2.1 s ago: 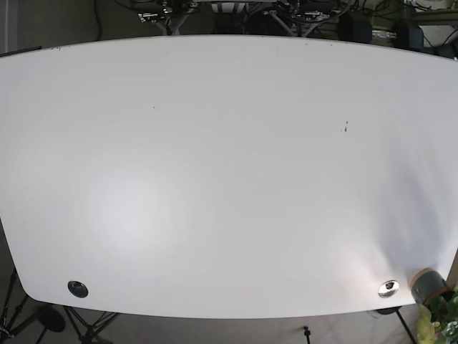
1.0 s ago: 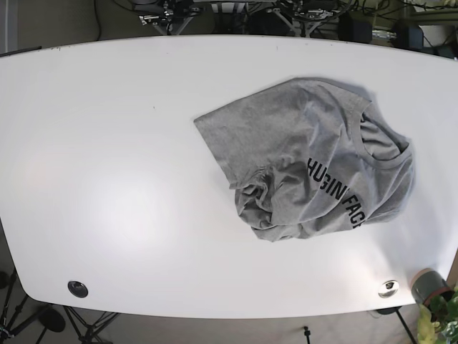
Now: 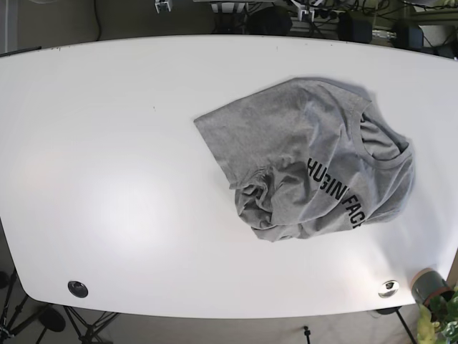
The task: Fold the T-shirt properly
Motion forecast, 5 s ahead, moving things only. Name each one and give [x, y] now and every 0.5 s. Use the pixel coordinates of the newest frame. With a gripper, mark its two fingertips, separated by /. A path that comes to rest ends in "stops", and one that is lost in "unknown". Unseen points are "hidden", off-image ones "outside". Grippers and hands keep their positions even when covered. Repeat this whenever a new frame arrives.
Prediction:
robot's left gripper: outside outside outside [332, 8]/[318, 7] [334, 25]/[319, 23] [334, 37]/[317, 35] [339, 49]/[319, 47] [351, 57]/[331, 56] [375, 59]/[356, 59] [415, 57]/[397, 60] [437, 54]/[420, 59]
robot's right gripper: outside outside outside outside [160, 24]/[157, 25] [164, 60]/[161, 61] [198, 88]/[182, 94] [221, 128]/[200, 142] [286, 116]/[272, 141] [319, 81]/[314, 107] [319, 83]/[315, 108]

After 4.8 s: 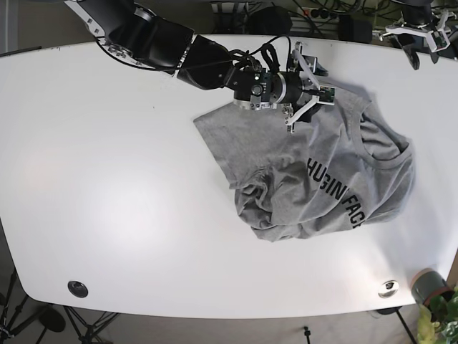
grey T-shirt: [311, 158] [311, 158] [311, 158] [311, 159] [308, 166] [304, 181] [302, 193] [295, 206] stops
robot's left gripper: [437, 55]/[420, 61] [437, 54]/[420, 59] [436, 54]/[420, 59] [436, 58]/[420, 63] [428, 59]/[411, 65] [383, 80]/[366, 84] [339, 94]/[320, 94] [304, 121]/[277, 117] [302, 105]/[277, 103] [296, 114]/[271, 111] [281, 112]/[269, 109]
robot's right gripper: [323, 80]/[318, 106] [325, 79]/[322, 104] [328, 83]/[324, 108] [321, 98]/[319, 109] [316, 103]/[316, 106] [306, 191]/[304, 194] [290, 256]/[288, 259] [264, 294]/[262, 296] [262, 293]/[260, 295] stops

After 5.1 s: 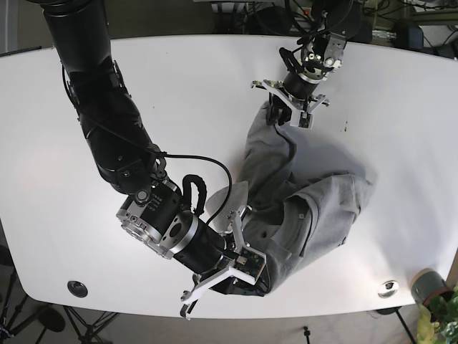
grey T-shirt: [293, 207] [283, 219] [273, 232] [263, 245] [264, 259] [267, 274] [262, 259] [252, 225] [244, 194] [249, 181] [254, 168]
robot's left gripper: [279, 113]/[274, 112] [287, 120]/[286, 120] [342, 138]/[341, 138] [398, 195]/[397, 195] outside outside [419, 238]/[418, 238] [412, 185]/[411, 185] [405, 133]/[404, 133] [413, 120]/[412, 119] [427, 112]/[426, 112]
robot's right gripper: [259, 292]/[257, 295] [229, 312]/[227, 315] outside outside outside outside [95, 300]/[92, 301] [96, 227]/[94, 227] [111, 172]/[109, 172] [127, 141]/[125, 141] [127, 115]/[126, 115]

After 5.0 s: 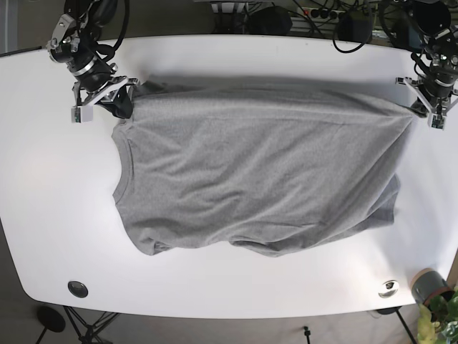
grey T-shirt: [254, 168] [254, 166] [254, 166] [254, 166] [253, 164] [253, 162] [252, 160] [252, 163] [248, 180] [241, 212] [250, 254]
robot's left gripper: [427, 112]/[426, 112] [428, 113]/[427, 113] [428, 113]/[427, 113] [425, 113]/[424, 113] [409, 122]/[408, 122] [407, 112]/[407, 111] [402, 108]/[401, 108] [401, 144]/[400, 144] [395, 189]/[394, 189] [397, 243]/[396, 243] [405, 315]/[404, 315]
robot's right gripper: [127, 115]/[126, 115] [128, 114]/[117, 114] [137, 111]/[119, 107] [139, 127]/[124, 122] [131, 117]/[130, 116] [126, 100]/[125, 100] [125, 103]/[124, 102] [117, 133]/[116, 133] [113, 190]/[112, 189] [105, 251]/[104, 250] [92, 333]/[91, 333]

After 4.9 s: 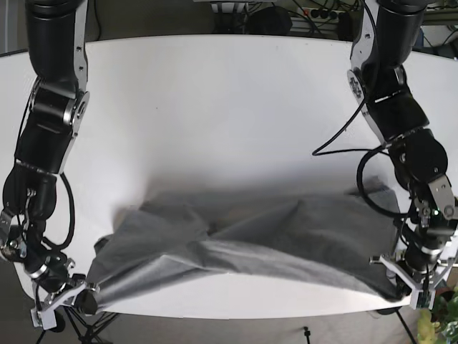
grey T-shirt: [247, 244] [262, 295] [251, 311] [243, 265] [248, 221] [251, 218] [254, 215] stops
robot's left gripper: [403, 300]/[402, 300] outside outside [423, 285]/[422, 285] [414, 221]/[413, 221] [425, 182]/[424, 181] [422, 172]/[421, 171] stops
robot's right gripper: [93, 314]/[92, 314] outside outside [72, 300]/[71, 300] [87, 231]/[86, 231] [129, 193]/[110, 189] [157, 182]/[137, 176] [182, 193]/[163, 186] [183, 192]/[168, 186] [173, 185]/[172, 185] [170, 182]/[170, 181]

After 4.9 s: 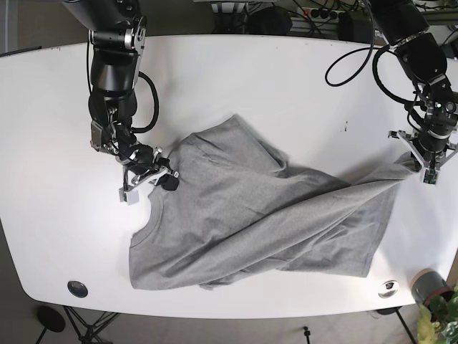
grey T-shirt: [254, 214] [250, 208] [250, 188] [246, 163] [249, 152] [258, 138] [257, 141] stops
robot's left gripper: [421, 170]/[420, 170] [421, 169]/[420, 169] [411, 136]/[411, 136] [408, 105]/[407, 105] [414, 91]/[413, 91] [425, 89]/[424, 89] [425, 119]/[424, 119] [421, 126]/[420, 126] [423, 123]/[423, 123] stops
robot's right gripper: [172, 184]/[171, 184] [161, 175]/[160, 174] [131, 138]/[131, 138] [127, 104]/[126, 104] [129, 90]/[127, 90] [127, 92]/[126, 92] [125, 114]/[124, 114] [128, 109]/[123, 108] [143, 88]/[123, 82] [133, 68]/[113, 61] [156, 60]/[135, 55]

